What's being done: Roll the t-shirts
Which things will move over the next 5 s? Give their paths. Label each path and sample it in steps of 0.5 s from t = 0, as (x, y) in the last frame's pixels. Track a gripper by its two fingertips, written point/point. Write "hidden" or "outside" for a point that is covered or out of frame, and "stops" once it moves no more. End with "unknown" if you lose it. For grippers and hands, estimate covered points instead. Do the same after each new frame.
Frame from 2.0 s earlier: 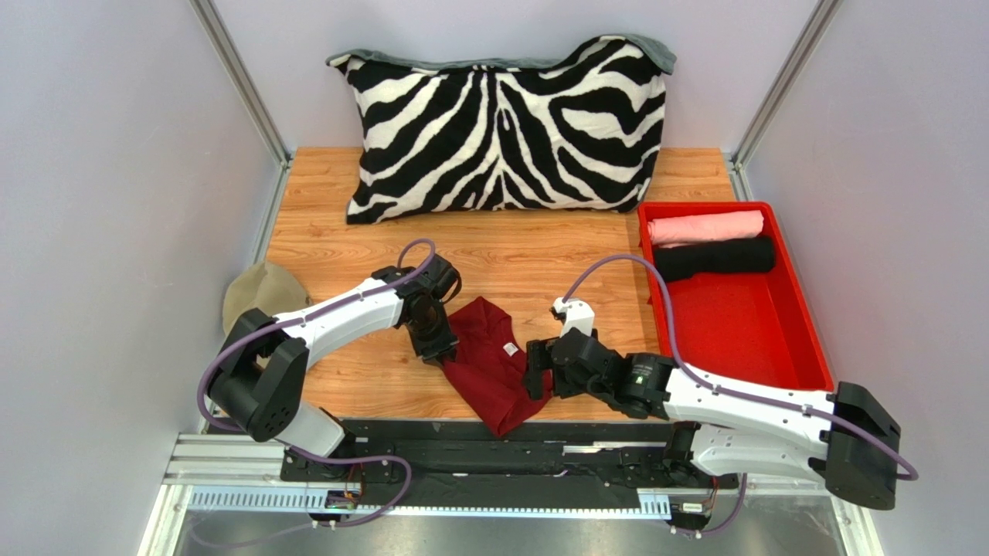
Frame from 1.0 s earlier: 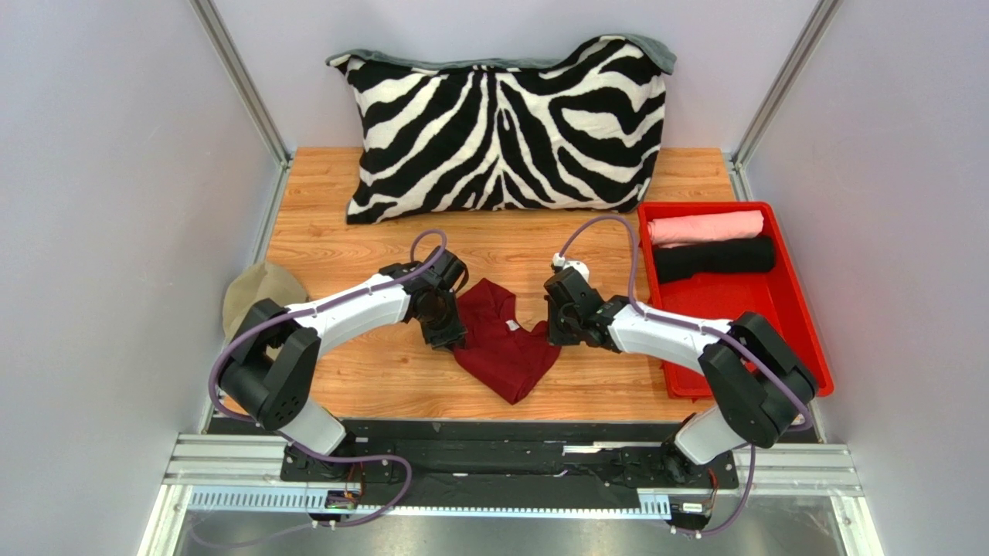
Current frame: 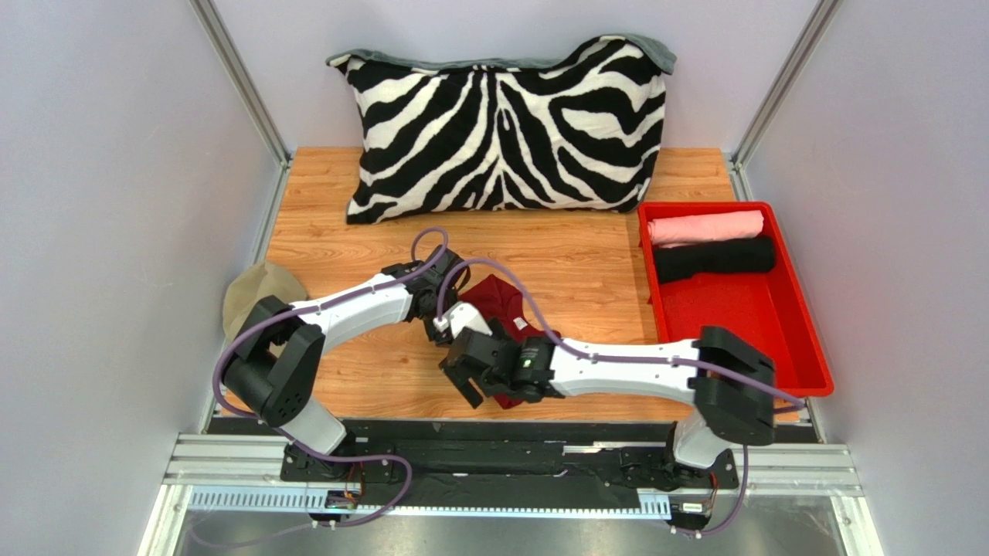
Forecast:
robot's left gripper: (462, 345)/(467, 343) (462, 345)/(467, 343) (459, 347)/(471, 342) (454, 332)/(478, 320) (464, 336)/(485, 324) (477, 325)/(496, 315) (476, 340)/(486, 337) (468, 350)/(479, 346) (466, 351)/(480, 347) (458, 332)/(483, 322) (466, 343)/(488, 332)
robot's right gripper: (471, 384)/(499, 358) (481, 392)/(506, 365) (493, 395)/(516, 380) (509, 381)/(520, 380) (511, 376)/(517, 378) (517, 375)/(522, 377) (514, 365)/(541, 358) (481, 409)/(509, 381) (501, 401)/(517, 384) (511, 381)/(526, 374) (505, 378)/(516, 374)

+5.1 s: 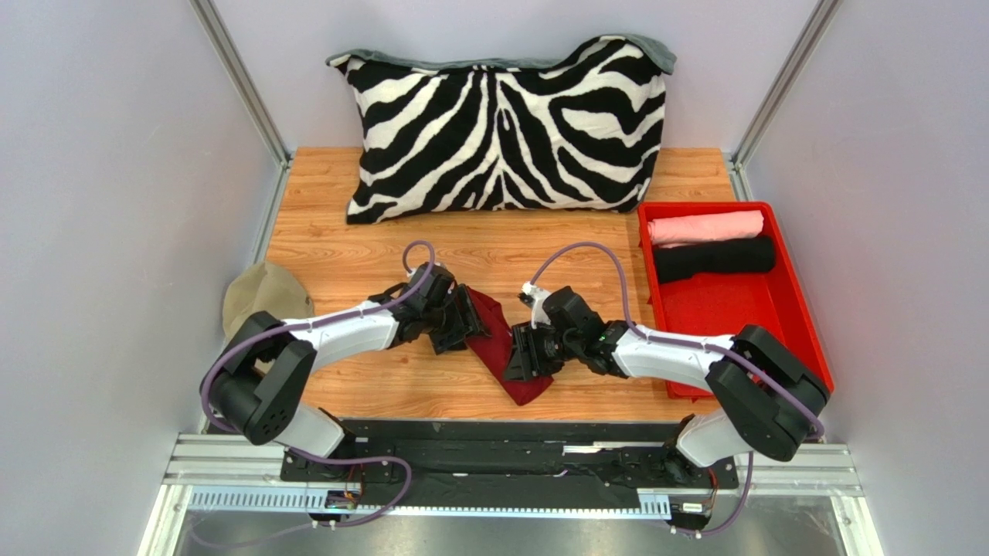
dark red t-shirt: (507, 344) (507, 341) (507, 341) (506, 341) (506, 340) (508, 338) (565, 292) (659, 243) (737, 291) (727, 296) (723, 285)
robot's left gripper: (466, 344)/(488, 332) (462, 340)/(487, 329) (464, 340)/(488, 329) (466, 339)/(490, 328) (467, 336)/(491, 326) (465, 312)/(491, 302) (448, 294)/(474, 285) (455, 306)/(480, 298) (460, 312)/(485, 304) (464, 310)/(488, 302) (468, 311)/(493, 302)
robot's right gripper: (503, 378)/(518, 373) (507, 360)/(541, 351) (511, 346)/(540, 349) (492, 339)/(516, 344) (502, 343)/(510, 344) (512, 347)/(512, 347) (530, 290)/(531, 291) (662, 253)/(663, 255) (722, 299)/(722, 301) (714, 300)/(714, 302) (710, 283)/(710, 284)

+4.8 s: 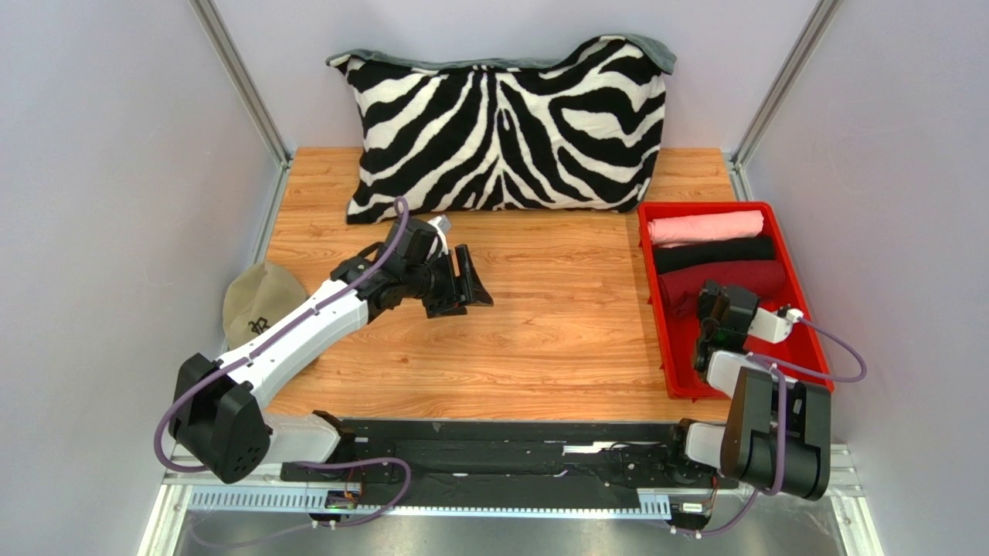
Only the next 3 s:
robot's right gripper: (710, 283)/(710, 285) (710, 276)/(708, 287) (718, 259)/(717, 290) (698, 297)/(699, 309) (689, 287)/(689, 287) (697, 279)/(702, 305) (623, 267)/(657, 291)

